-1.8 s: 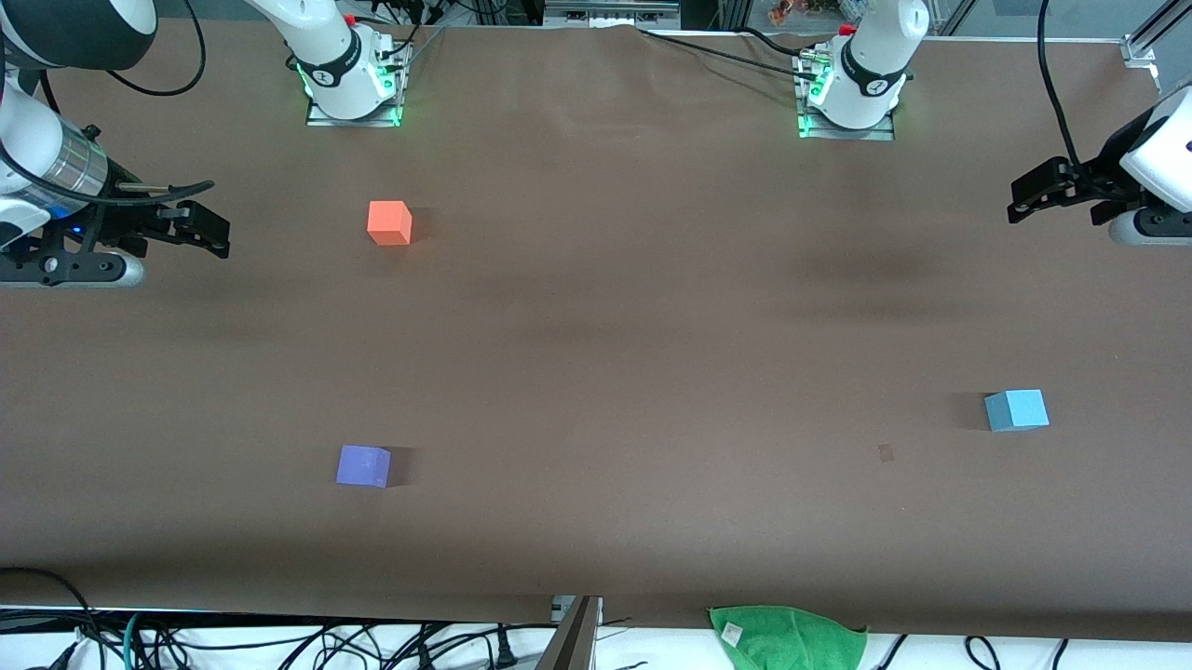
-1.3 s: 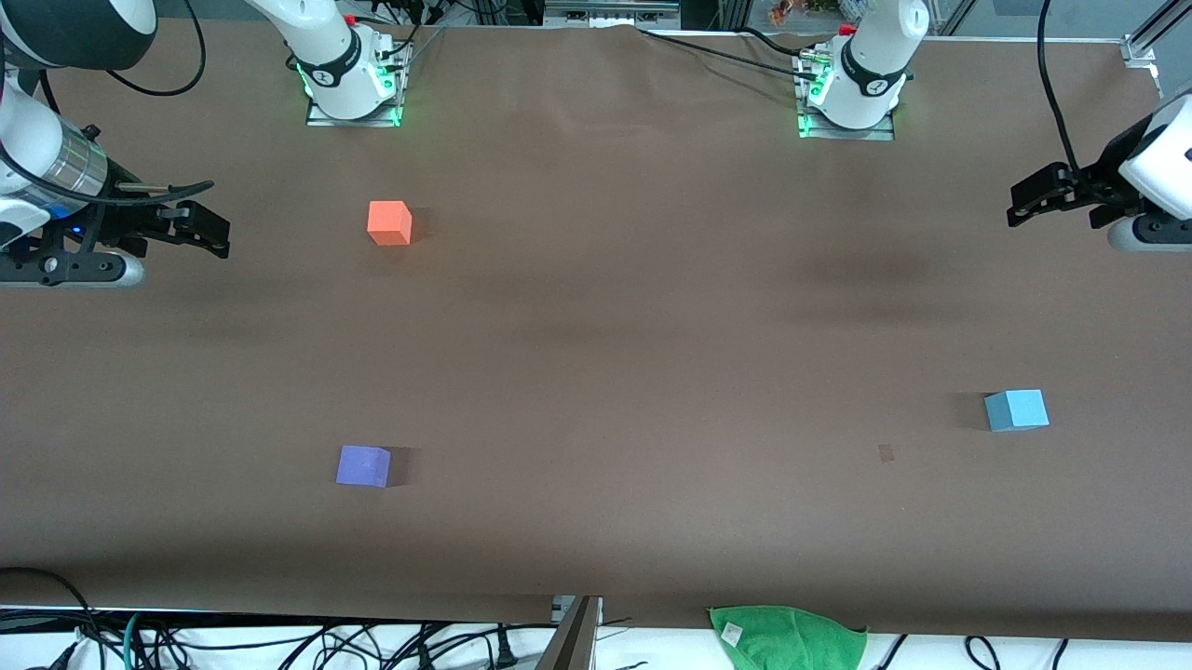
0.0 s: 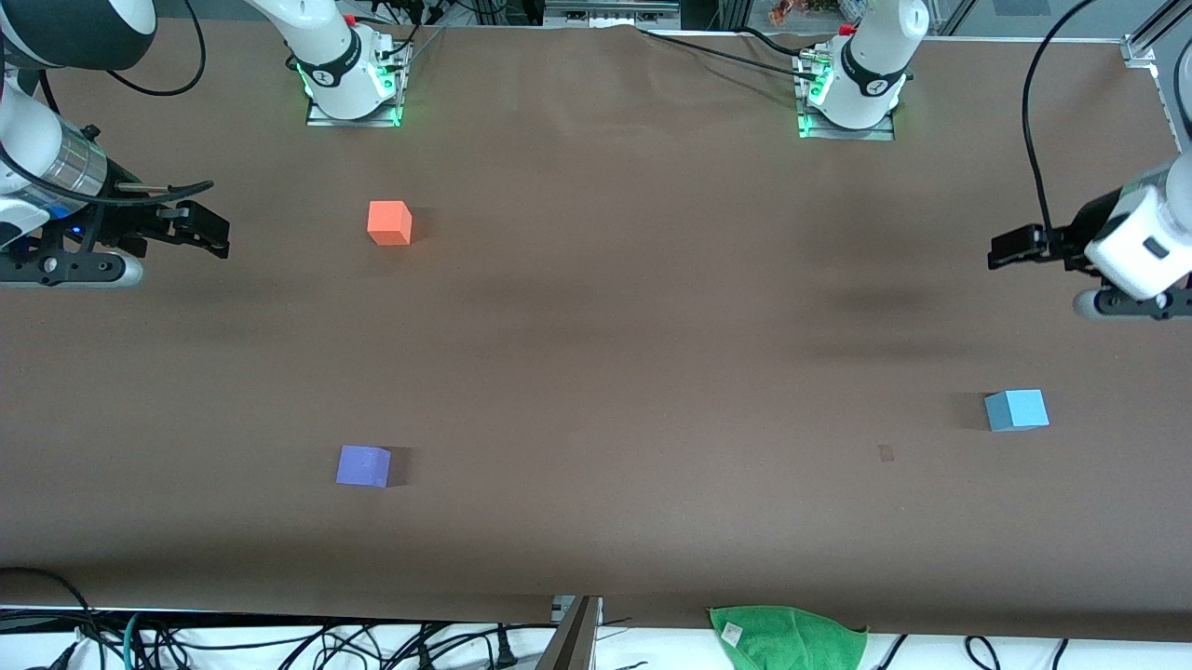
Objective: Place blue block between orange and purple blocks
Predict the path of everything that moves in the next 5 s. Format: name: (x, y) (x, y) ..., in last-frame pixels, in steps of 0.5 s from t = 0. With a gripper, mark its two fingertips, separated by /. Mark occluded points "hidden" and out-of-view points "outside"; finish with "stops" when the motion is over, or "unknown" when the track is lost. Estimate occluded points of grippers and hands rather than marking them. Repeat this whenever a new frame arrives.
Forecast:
light blue block: (1017, 409) (1017, 409) (1017, 409) (1017, 409) (1017, 409) (1016, 411) (925, 378) hidden hidden hidden hidden
robot's left gripper: (993, 262)/(1063, 262) (1047, 338)/(1115, 331) (1032, 405)/(1092, 404) (1000, 422)/(1053, 423) (995, 407)/(1044, 408) (999, 412)/(1030, 413) (930, 370)/(965, 375) (706, 312)/(740, 316) (603, 305)/(633, 309) (590, 316)/(626, 319) (586, 315)/(636, 317)
robot's right gripper: (149, 251)/(223, 252) (149, 251)/(223, 252) (148, 251)/(223, 252) (148, 251)/(223, 252) (148, 251)/(223, 252) (148, 251)/(223, 252) (148, 251)/(223, 252) (148, 251)/(223, 252) (155, 252)/(229, 252) (173, 277)/(245, 276) (225, 307)/(291, 304)

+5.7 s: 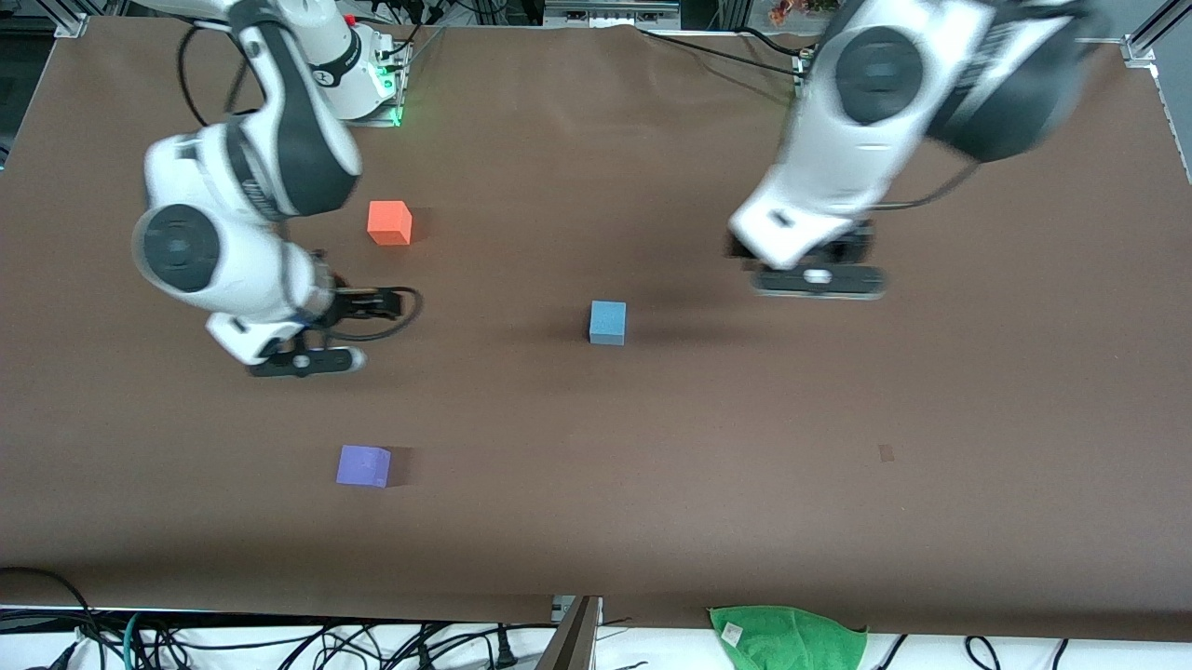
light blue block: (607, 322) (607, 322) (607, 322) (607, 322) (607, 322) (597, 328) (498, 342) (402, 352) (393, 347) (384, 341) (376, 337)
robot's left gripper: (749, 261)/(819, 264) (898, 276)/(971, 270) (960, 273)/(1034, 272) (984, 225)/(1062, 227) (1001, 224)/(1080, 227) (1009, 226)/(1087, 228) (1010, 232)/(1087, 233) (1008, 227)/(1084, 228) (1034, 228)/(1110, 226) (1023, 226)/(1100, 226) (1023, 226)/(1100, 226)
robot's right gripper: (329, 318)/(389, 314) (495, 307)/(549, 312) (571, 313)/(618, 324) (593, 314)/(639, 325) (590, 315)/(635, 322) (588, 321)/(617, 324) (467, 349)/(499, 348) (375, 347)/(406, 343) (372, 338)/(401, 336) (365, 334)/(393, 333) (349, 334)/(396, 334)

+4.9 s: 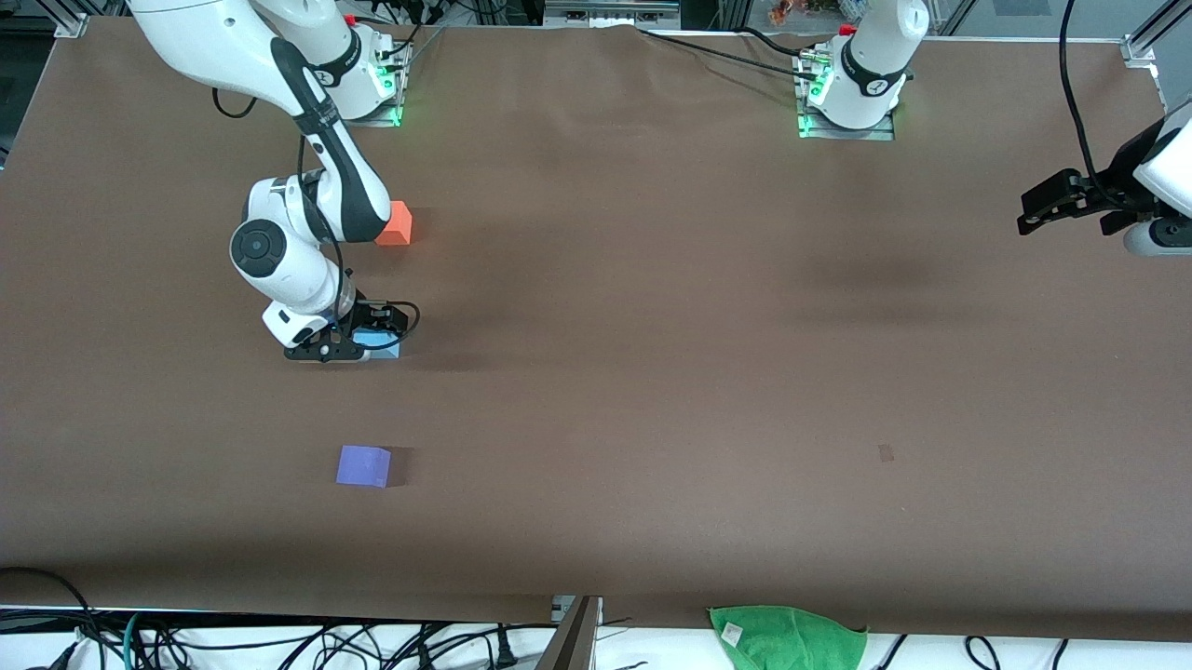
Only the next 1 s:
robot's right gripper: (351, 333)/(397, 333) (330, 338)/(381, 337) (269, 292)/(329, 290)

